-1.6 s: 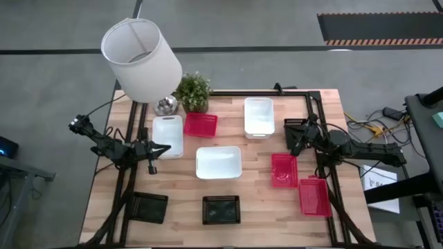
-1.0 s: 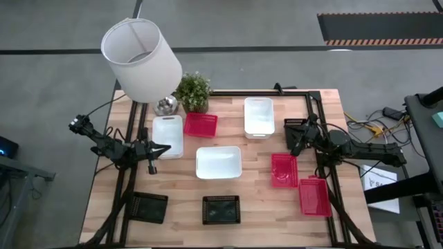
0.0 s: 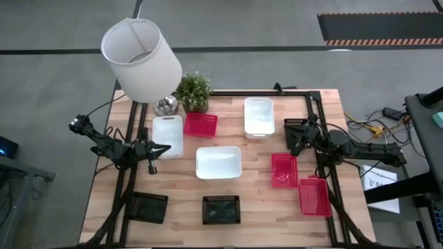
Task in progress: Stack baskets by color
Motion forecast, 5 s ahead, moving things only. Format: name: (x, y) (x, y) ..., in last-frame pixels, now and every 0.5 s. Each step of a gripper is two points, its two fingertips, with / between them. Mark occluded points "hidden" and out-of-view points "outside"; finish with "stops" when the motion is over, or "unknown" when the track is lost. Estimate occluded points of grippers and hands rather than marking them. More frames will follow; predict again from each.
robot's left gripper: (170, 147)/(170, 147) (170, 147)/(170, 147) (170, 147)/(170, 147) (170, 147)/(170, 147) (167, 142)/(167, 142) (165, 139)/(165, 139) (164, 140)/(164, 140) (166, 145)/(166, 145) (169, 148)/(169, 148) (172, 150)/(172, 150) (172, 151)/(172, 151)
robot's right gripper: (281, 128)/(281, 128) (281, 128)/(281, 128) (281, 128)/(281, 128) (281, 128)/(281, 128) (281, 129)/(281, 129) (281, 127)/(281, 127) (282, 128)/(282, 128) (280, 127)/(280, 127) (276, 127)/(276, 127) (270, 123)/(270, 123) (257, 126)/(257, 126)

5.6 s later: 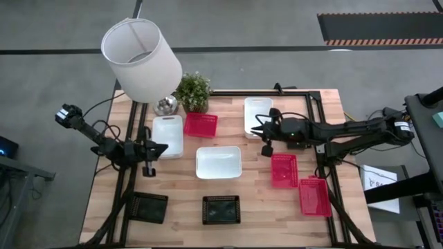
white plastic basket: (219, 163) (219, 163) (219, 163) (219, 163) (219, 163) (219, 163) (219, 163) (217, 163) (217, 163) (216, 160) (216, 154)
robot's left gripper: (169, 148)/(169, 148) (169, 147)/(169, 147) (160, 138)/(160, 138) (158, 150)/(158, 150) (161, 158)/(161, 158) (164, 160)/(164, 160) stops
robot's right gripper: (250, 131)/(251, 129) (243, 131)/(245, 124) (219, 131)/(220, 124) (208, 138)/(208, 130) (220, 138)/(216, 130) (223, 132)/(218, 125) (221, 135)/(216, 128) (219, 135)/(214, 129) (218, 135)/(213, 129) (218, 134)/(213, 128) (215, 132)/(211, 127)

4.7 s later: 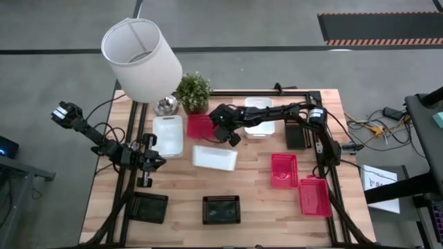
red plastic basket: (203, 127) (199, 124) (202, 119) (224, 114) (256, 138) (273, 154) (283, 164) (284, 167) stops
robot's left gripper: (164, 160)/(164, 160) (164, 161)/(164, 161) (164, 160)/(164, 160) (164, 160)/(164, 160) (191, 153)/(191, 153) (213, 162)/(213, 162) (216, 158)/(216, 158) (217, 159)/(217, 159) (217, 159)/(217, 159) (220, 163)/(220, 166) (224, 144)/(222, 154)
robot's right gripper: (217, 134)/(213, 128) (212, 130)/(211, 128) (214, 125)/(214, 125) (236, 124)/(236, 124) (264, 157)/(264, 157) (284, 173)/(284, 173) (283, 181)/(283, 181) (283, 182)/(283, 182) (282, 184)/(283, 178) (270, 182)/(269, 179) (268, 176)/(268, 175)

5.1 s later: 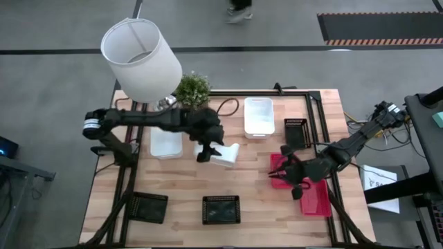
white plastic basket: (217, 151) (216, 152) (217, 149) (220, 140) (223, 133) (222, 134) (217, 138) (213, 140) (213, 139) (215, 135) (215, 134)
robot's left gripper: (224, 144)/(221, 153) (223, 144)/(222, 152) (222, 153)/(221, 154) (221, 156)/(221, 156) (217, 141)/(217, 141) (213, 141)/(213, 141) (215, 150)/(215, 150) (216, 149)/(216, 149) (203, 168)/(203, 168) (197, 148)/(197, 148) (201, 148)/(201, 148)

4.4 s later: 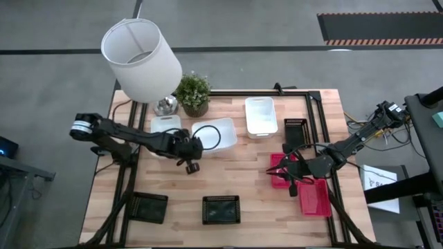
black plastic basket: (221, 210) (221, 210) (221, 210) (221, 210) (221, 210) (221, 210) (221, 210) (224, 204) (252, 159) (275, 130) (293, 125)
robot's left gripper: (198, 151)/(198, 151) (198, 145)/(198, 145) (217, 158)/(217, 158) (215, 153)/(215, 153) (206, 148)/(206, 148) stops
robot's right gripper: (266, 173)/(266, 172) (266, 173)/(266, 171) (263, 165)/(263, 163) (252, 175)/(252, 173) (235, 189)/(235, 187) (223, 194)/(223, 185) (220, 199)/(219, 193) (223, 191)/(223, 191) (251, 152)/(251, 152) (293, 113)/(293, 113) (306, 119)/(306, 119)

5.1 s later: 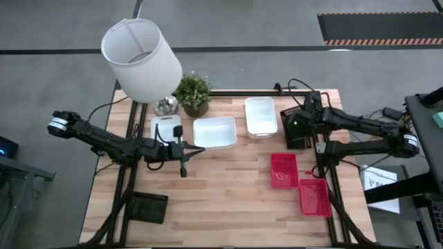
robot's left gripper: (205, 148)/(205, 148) (205, 148)/(205, 148) (205, 148)/(205, 148) (205, 148)/(205, 148) (205, 148)/(205, 148) (206, 149)/(206, 149) (213, 155)/(213, 155) (191, 172)/(191, 172) (200, 162)/(200, 167) (203, 141)/(204, 149) (202, 143)/(202, 149)
robot's right gripper: (306, 121)/(306, 121) (304, 125)/(306, 124) (302, 120)/(306, 119) (293, 114)/(293, 114) (292, 116)/(292, 116) (291, 112)/(291, 112) (261, 134)/(261, 134) (258, 140)/(258, 139) stops

